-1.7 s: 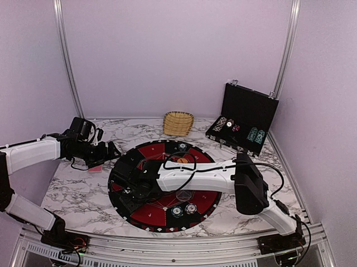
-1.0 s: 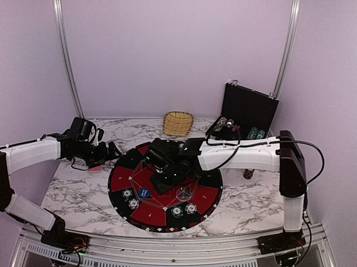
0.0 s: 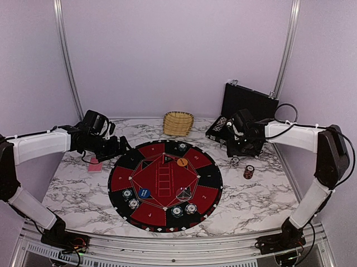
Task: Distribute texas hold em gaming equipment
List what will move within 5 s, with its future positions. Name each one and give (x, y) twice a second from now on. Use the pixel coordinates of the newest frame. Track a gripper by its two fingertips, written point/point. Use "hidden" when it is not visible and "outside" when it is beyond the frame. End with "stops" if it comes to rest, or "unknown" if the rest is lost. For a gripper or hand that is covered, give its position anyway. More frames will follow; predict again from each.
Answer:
left gripper: (133, 150)/(122, 154) (133, 150)/(122, 154) (133, 150)/(122, 154) (133, 150)/(122, 154) (133, 150)/(122, 154) (133, 150)/(122, 154) (131, 151)/(120, 155) (129, 151)/(118, 156) (128, 152)/(117, 157) stops
right gripper: (229, 157)/(233, 150) (230, 161)/(235, 154) (230, 162)/(236, 156) (229, 163)/(235, 157) (230, 164)/(235, 158) (231, 164)/(235, 159) (217, 158)/(220, 153) (202, 152)/(205, 146) (187, 146)/(189, 140) (171, 147)/(173, 141) (168, 152)/(171, 146)

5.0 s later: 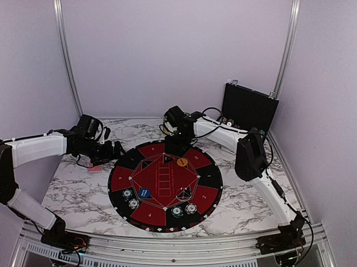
left gripper: (127, 154)/(115, 159) (126, 155)/(115, 160) (126, 155)/(114, 160) (126, 155)/(114, 160) (129, 153)/(117, 158) (134, 150)/(122, 155) (136, 149)/(124, 154) stops
right gripper: (168, 152)/(171, 146) (168, 152)/(171, 146) (166, 151)/(170, 144) (169, 141)/(173, 134) (191, 144)/(195, 136) (225, 160)/(230, 152) (241, 168)/(247, 161) (243, 170)/(249, 163) (245, 171)/(250, 165) stops

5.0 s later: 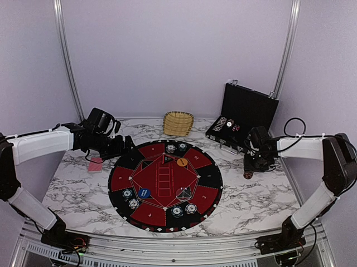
left gripper: (137, 149)/(125, 154) (137, 149)/(125, 154) (137, 149)/(125, 154) (137, 149)/(125, 154) (134, 153)/(122, 158) (132, 155)/(120, 160) (132, 156)/(119, 161) stops
right gripper: (245, 171)/(250, 166) (246, 170)/(250, 166) (245, 169)/(249, 164) (238, 167)/(241, 162) (214, 187)/(215, 180) (197, 212)/(197, 204) (186, 228)/(185, 219) (182, 228)/(181, 219) (181, 228)/(180, 219) (182, 228)/(180, 218) (191, 212)/(189, 201)

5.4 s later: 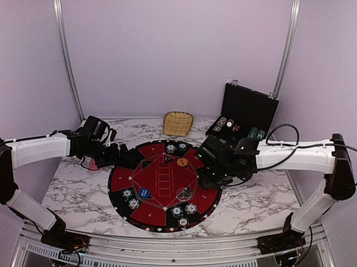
left gripper: (131, 157)/(119, 162) (136, 151)/(124, 157) (137, 150)/(125, 156) (137, 150)/(125, 156) (137, 150)/(125, 156) (137, 150)/(125, 156) (137, 150)/(125, 156) (135, 150)/(123, 156) (132, 151)/(120, 156) (129, 151)/(117, 156) (122, 152)/(111, 156)
right gripper: (204, 188)/(204, 177) (241, 166)/(246, 158) (243, 167)/(249, 161) (243, 171)/(249, 164) (243, 173)/(249, 167) (245, 173)/(249, 168) (245, 173)/(249, 169) (239, 171)/(243, 166) (233, 168)/(236, 163) (221, 168)/(223, 162) (172, 184)/(172, 178)

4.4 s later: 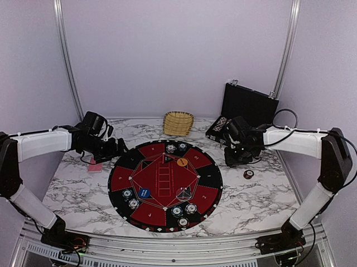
left gripper: (129, 151)/(118, 156) (123, 152)/(112, 156) (117, 153)/(106, 156) (117, 154)/(106, 156) (117, 154)/(106, 156) (117, 154)/(106, 156) (117, 154)/(106, 156) (117, 154)/(106, 156) (118, 154)/(106, 156) (122, 151)/(111, 154) (129, 150)/(117, 153)
right gripper: (228, 166)/(230, 160) (179, 182)/(179, 175) (131, 198)/(128, 191) (123, 209)/(119, 201) (121, 214)/(118, 207) (120, 216)/(117, 209) (120, 216)/(116, 208) (117, 215)/(112, 204) (121, 204)/(116, 192) (169, 178)/(167, 166) (230, 170)/(234, 161)

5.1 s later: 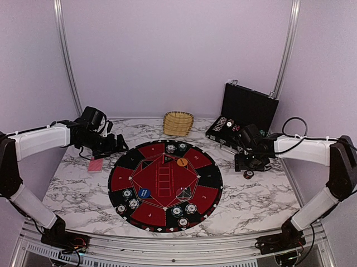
right gripper: (236, 171)/(241, 163) (239, 174)/(245, 166) (242, 176)/(248, 169) (245, 178)/(250, 172) (246, 178)/(250, 173) (245, 179)/(249, 174) (244, 179)/(248, 174) (239, 175)/(243, 170) (230, 169)/(234, 164) (209, 159)/(212, 154) (193, 157)/(195, 152)

